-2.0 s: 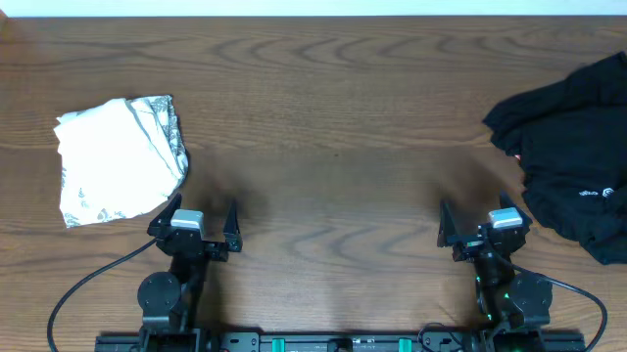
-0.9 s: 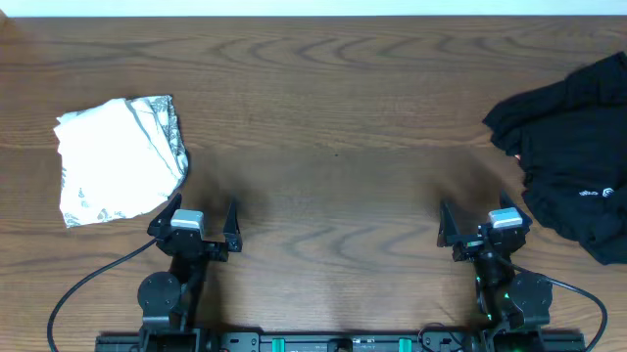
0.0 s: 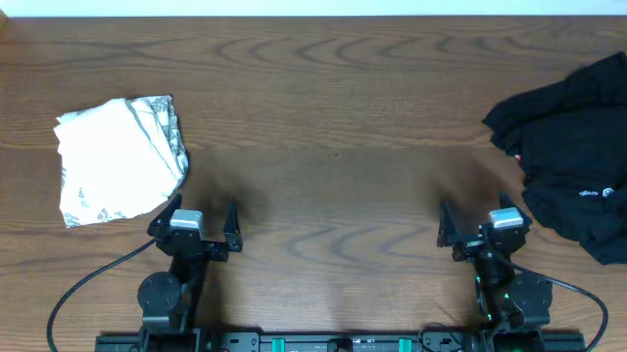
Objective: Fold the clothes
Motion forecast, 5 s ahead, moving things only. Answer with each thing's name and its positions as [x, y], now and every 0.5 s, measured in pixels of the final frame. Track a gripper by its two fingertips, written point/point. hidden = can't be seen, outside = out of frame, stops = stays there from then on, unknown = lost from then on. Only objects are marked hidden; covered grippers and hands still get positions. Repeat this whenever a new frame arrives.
robot's left gripper: [184, 194]/[235, 200] [197, 208]/[242, 210] [191, 205]/[239, 201] stops
robot's right gripper: [443, 200]/[497, 192] [458, 198]/[514, 197] [467, 181]/[525, 180] [487, 169]/[543, 180] [604, 199]/outside [604, 212]/[624, 235] [593, 223]/[603, 234] [600, 218]/[609, 229] [609, 209]/[623, 225] [603, 221]/[607, 226] [598, 196]/[598, 196]

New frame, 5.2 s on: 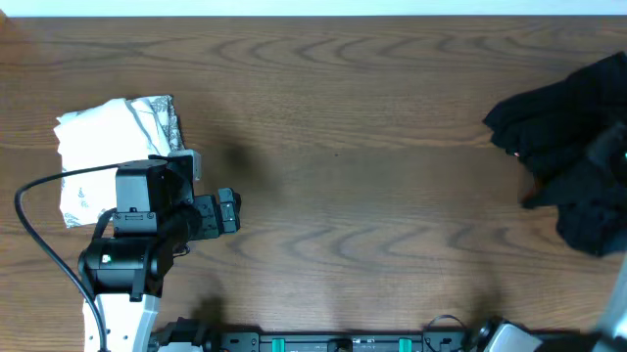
black shirt with white logo: [576, 153] [534, 142] [478, 134] [423, 127] [409, 130] stops
dark navy garment: hidden [570, 182] [570, 182] [570, 182] [570, 182] [570, 182] [572, 182] [578, 184] [582, 187] [587, 190] [587, 190]
robot's left gripper: [190, 203]/[239, 199] [191, 204]/[240, 199] [191, 204]/[240, 199] [191, 204]/[240, 199] [191, 204]/[240, 199] [191, 204]/[240, 199] [191, 204]/[240, 199] [191, 204]/[240, 199] [191, 204]/[240, 199] [201, 190]/[248, 187] [312, 180]/[354, 185]
robot's right gripper: [601, 139]/[601, 139] [492, 106]/[492, 106] [377, 104]/[377, 104] [312, 80]/[317, 77] [321, 103]/[364, 88] [511, 126]/[511, 126] [516, 162]/[516, 162] [542, 164]/[543, 164] [575, 178]/[580, 182] [604, 109]/[620, 119] [572, 124]/[601, 136]

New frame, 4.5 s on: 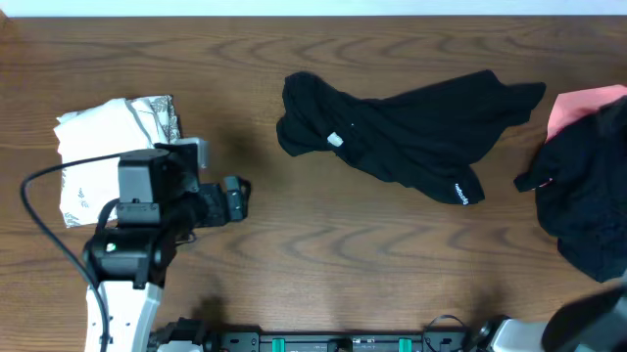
robot's left gripper: [204, 189]/[250, 186] [320, 181]/[362, 185] [403, 194]/[442, 194] [399, 195]/[435, 183] [405, 199]/[434, 181] [412, 191]/[429, 178] [418, 186]/[424, 180] [432, 186]/[432, 185] [361, 202]/[362, 202] [304, 181]/[307, 180] [355, 197]/[381, 197]
robot's right gripper: [601, 108]/[618, 118] [572, 125]/[601, 137] [559, 126]/[587, 137] [559, 126]/[587, 137] [559, 127]/[586, 136] [560, 127]/[585, 136] [561, 127]/[585, 136] [561, 127]/[585, 136] [560, 128]/[584, 137] [549, 140]/[572, 150] [549, 141]/[572, 150]

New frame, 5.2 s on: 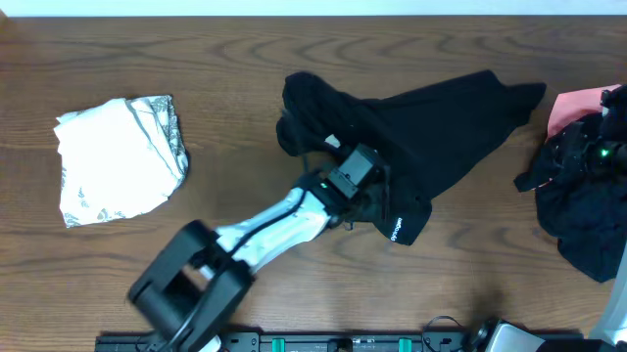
black shirt with white logo: [406, 140] [406, 140] [388, 143] [363, 153] [345, 163] [344, 164] [343, 165] [343, 165] [342, 167] [337, 169] [335, 170]
robot's left gripper: [364, 206]/[390, 208] [370, 204]/[395, 205] [357, 213]/[358, 213] [266, 179]/[267, 179] [261, 184]/[262, 184] [258, 188]/[263, 186] [251, 191]/[267, 187] [239, 205]/[263, 201] [270, 221]/[271, 221] [242, 200]/[243, 200] [243, 199]/[244, 199]
robot's right gripper: [549, 141]/[571, 150] [549, 141]/[571, 151] [549, 141]/[571, 150] [549, 148]/[568, 156] [509, 176]/[528, 185] [490, 192]/[508, 201] [473, 193]/[491, 200] [473, 193]/[491, 201] [473, 194]/[490, 200] [472, 191]/[491, 198] [463, 202]/[481, 210]

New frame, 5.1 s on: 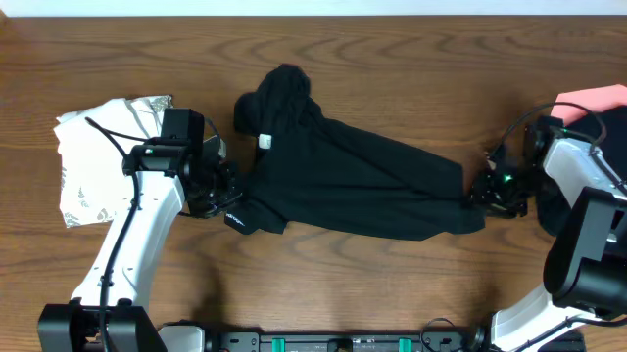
black shirt with white logo: [335, 170] [338, 167] [352, 156] [370, 153] [375, 155] [372, 155] [382, 140] [382, 90] [380, 57] [374, 86] [381, 101]
robot's left gripper: [243, 199]/[244, 198] [248, 198]/[249, 198] [238, 163]/[239, 162] [240, 158]/[240, 158] [222, 116]/[223, 116] [207, 89]/[207, 89] [222, 106]/[222, 106] [215, 17]/[215, 17] outside [275, 2]/[274, 2] [267, 11]/[267, 11]
robot's right gripper: [462, 206]/[477, 212] [462, 198]/[462, 198] [511, 108]/[511, 108] [545, 94]/[545, 94] [584, 73]/[584, 73] [615, 63]/[615, 63] [624, 83]/[624, 83] [554, 47]/[554, 47] [564, 10]/[564, 10] [555, 82]/[555, 82] [556, 83]/[556, 83]

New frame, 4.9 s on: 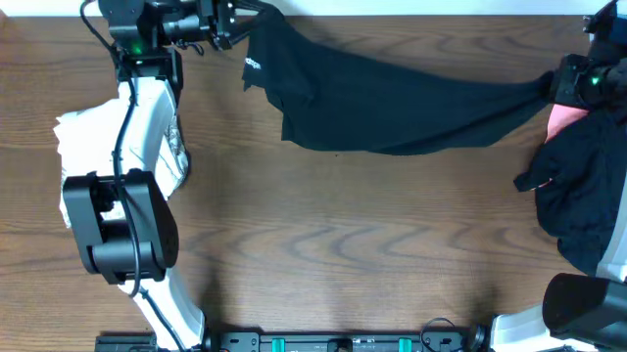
black shirt with white logo: [380, 100] [384, 109] [370, 127] [364, 138] [368, 132] [377, 37] [353, 93] [353, 130] [355, 141] [358, 152] [361, 161]
robot's left gripper: [271, 10]/[271, 10] [253, 57]/[253, 56] [246, 139]/[247, 139] [224, 127]/[225, 127] [213, 99]/[214, 99] outside [203, 87]/[204, 87] [217, 167]/[218, 167] [219, 197]/[220, 197] [207, 203]/[230, 201] [210, 127]/[234, 125]
robot's right gripper: [556, 83]/[556, 83] [556, 83]/[556, 83] [541, 125]/[541, 125] [527, 132]/[527, 132] [526, 96]/[526, 96] outside [531, 96]/[531, 96] [518, 163]/[518, 163] [511, 212]/[511, 212] [514, 218]/[519, 219] [496, 146]/[531, 157]

